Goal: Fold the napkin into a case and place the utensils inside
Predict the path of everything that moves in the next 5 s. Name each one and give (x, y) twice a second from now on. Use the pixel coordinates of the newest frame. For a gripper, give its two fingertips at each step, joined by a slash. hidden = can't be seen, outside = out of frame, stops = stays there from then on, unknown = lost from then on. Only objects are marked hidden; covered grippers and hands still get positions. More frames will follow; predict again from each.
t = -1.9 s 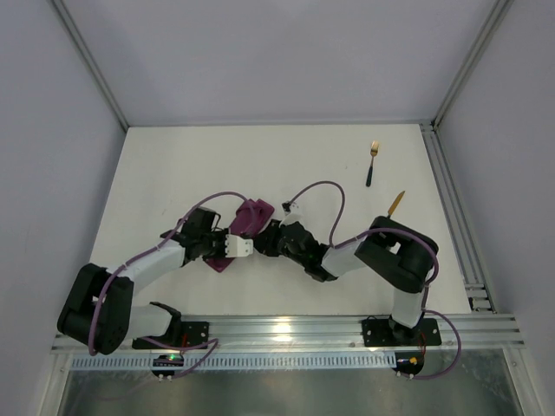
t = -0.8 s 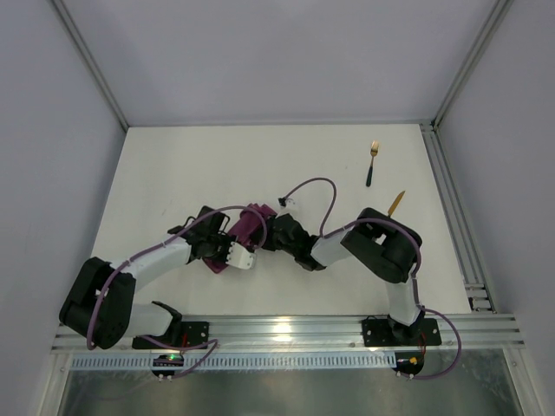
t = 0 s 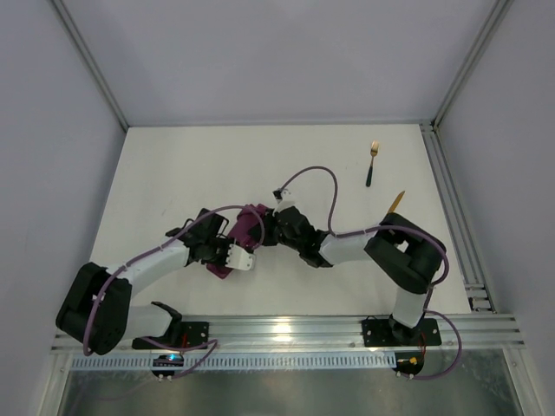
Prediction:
purple cloth napkin: (239, 240) (236, 240) (236, 240) (237, 240) (240, 240) (247, 236) (250, 234) (250, 235) (249, 241) (247, 246) (247, 248)
robot's left gripper: (223, 250)/(222, 257) (222, 248)/(222, 254) (214, 249)/(214, 257) (213, 252)/(214, 260) (217, 251)/(218, 257) (214, 244)/(214, 250) (215, 239)/(215, 245) (216, 238)/(216, 243) (216, 237)/(216, 244) (216, 252)/(216, 261) (233, 236)/(231, 266)
robot's right gripper: (249, 232)/(249, 232) (233, 245)/(233, 245) (233, 247)/(233, 247) (234, 247)/(234, 247) (236, 248)/(237, 248) (262, 213)/(268, 210) (270, 205)/(281, 202) (273, 221)/(274, 221) (277, 235)/(277, 235) stops

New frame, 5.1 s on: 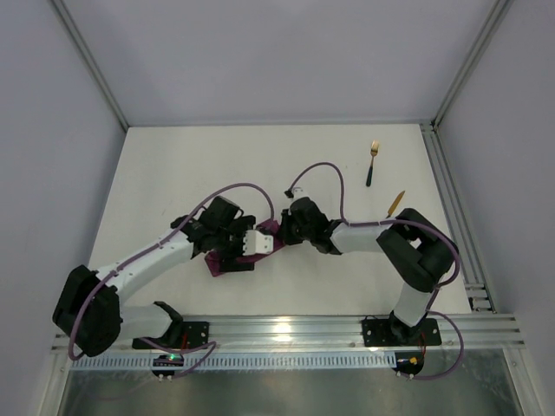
purple cloth napkin: (247, 248) (248, 250) (248, 250) (248, 250) (251, 256) (242, 264) (235, 267) stops
robot's left gripper: (243, 236)/(242, 267) (254, 245)/(257, 274) (257, 244)/(260, 265) (258, 255)/(259, 258) (260, 263)/(260, 267) (249, 273)/(248, 276) (242, 269)/(242, 272) (241, 269)/(241, 272) (241, 270)/(241, 273) (240, 272)/(240, 275) (239, 268)/(238, 278)
robot's right gripper: (277, 236)/(277, 236) (278, 239)/(278, 239) (278, 239)/(278, 239) (278, 239)/(278, 239) (278, 237)/(288, 234) (306, 232)/(316, 220) (272, 287)/(272, 270) (252, 284)/(251, 266) (249, 287)/(248, 269) (246, 277)/(246, 267) (248, 271)/(248, 271)

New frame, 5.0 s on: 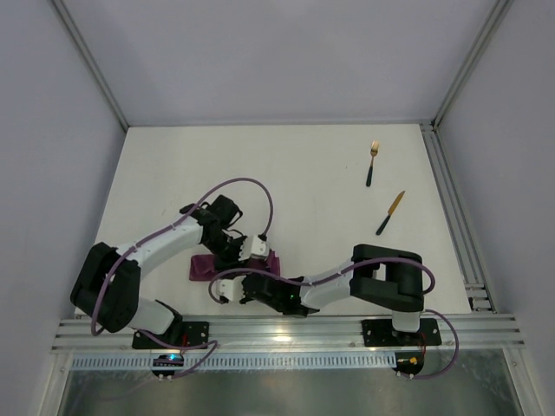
purple cloth napkin: (234, 266) (233, 267) (222, 279) (240, 246) (245, 238) (247, 239) (245, 238) (245, 237) stops
robot's left gripper: (240, 270)/(238, 278) (214, 232)/(222, 258) (180, 221)/(194, 241) (179, 223)/(191, 241) (188, 219)/(202, 234) (203, 210)/(217, 224) (211, 205)/(227, 219) (214, 200)/(231, 214) (213, 199)/(230, 213) (205, 185)/(224, 201) (162, 127)/(197, 138)
robot's right gripper: (248, 271)/(248, 271) (248, 273)/(248, 273) (240, 276)/(240, 275) (252, 247)/(253, 247) (252, 232)/(263, 233) (265, 231)/(274, 228) (255, 231)/(257, 231) (269, 227)/(277, 224) (272, 249)/(272, 249) (273, 231)/(283, 226) (346, 162)/(371, 165)

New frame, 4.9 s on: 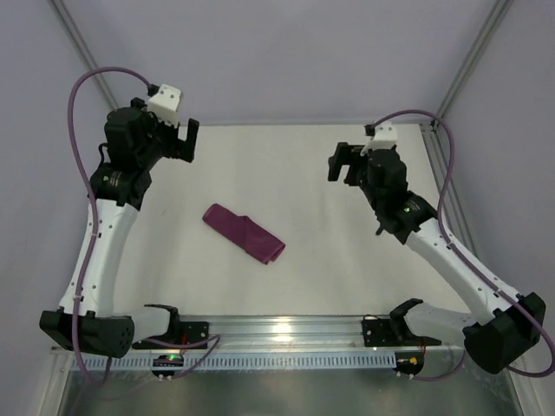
gold knife with dark handle: (390, 212) (390, 212) (388, 210) (385, 210) (280, 196) (240, 201) (220, 210) (224, 217) (232, 230) (235, 235) (236, 235)
robot's left gripper: (162, 123)/(197, 136) (170, 195)/(190, 199) (171, 209)/(188, 213) (179, 214)/(190, 216) (194, 213)/(204, 216) (198, 212)/(206, 213) (203, 215)/(209, 216) stops
robot's right gripper: (331, 160)/(361, 160) (382, 216)/(393, 222) (382, 215)/(389, 218) (384, 217)/(384, 217) (280, 196)/(280, 196) (231, 219)/(231, 219) (223, 217)/(223, 217) (230, 224)/(230, 224) (240, 234)/(240, 234) (241, 238)/(241, 237) (241, 242)/(247, 236)

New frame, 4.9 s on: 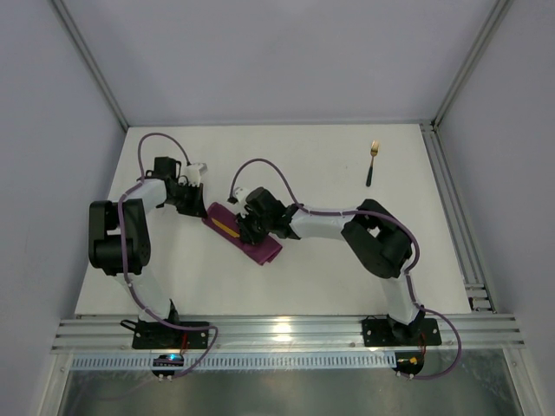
purple cloth napkin: (243, 234) (242, 232) (242, 232) (242, 232) (242, 233) (243, 233) (243, 233) (243, 233) (243, 233) (244, 234) (254, 238)
gold knife with dark handle: (236, 236) (236, 234) (235, 234) (235, 233) (235, 233) (236, 234) (236, 234) (236, 234) (236, 234) (237, 234) (247, 238)
gold fork with dark handle: (372, 163) (372, 163) (372, 163) (373, 163) (359, 161) (291, 169) (224, 197) (234, 212) (242, 225) (242, 227) (248, 232)
robot's right gripper: (242, 241)/(245, 238) (270, 184)/(285, 181) (356, 160)/(372, 164) (362, 171)/(376, 174) (373, 170)/(374, 170) (269, 169)/(269, 169) (226, 205)/(226, 205) (230, 211)/(230, 211) (244, 226)/(244, 226) (241, 234)/(248, 226) (251, 218)/(263, 208)

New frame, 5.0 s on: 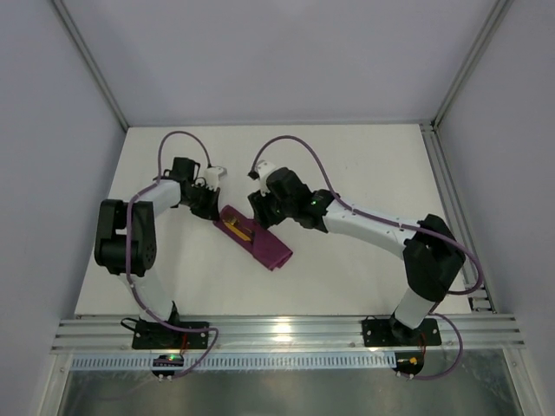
purple cloth napkin: (253, 238) (265, 239) (276, 240) (278, 239) (284, 235) (311, 223) (345, 207) (365, 199) (370, 198) stops
gold knife with dark handle: (246, 238) (259, 239) (271, 240) (273, 238) (279, 232) (308, 218) (342, 205) (362, 198) (367, 197) stops
gold fork with dark handle: (247, 232) (261, 230) (275, 227) (276, 227) (284, 224) (315, 214) (350, 201) (371, 192) (376, 190) stops
robot's left gripper: (219, 218)/(219, 218) (250, 208)/(250, 208) (264, 205)/(264, 205) (264, 204)/(264, 204) (251, 193)/(259, 201) (228, 185)/(238, 194) (205, 187)/(216, 194) (200, 186)/(211, 193) (190, 184)/(204, 192) (157, 215)/(178, 224) (161, 221)/(180, 230)
robot's right gripper: (255, 220)/(267, 211) (296, 236)/(310, 229) (284, 214)/(294, 213) (279, 206)/(284, 207) (288, 205)/(288, 205) (333, 198)/(333, 198) (366, 187)/(366, 187) (394, 181)/(394, 182) (407, 164)/(425, 184) (429, 172)/(440, 184) (410, 177)/(418, 187)

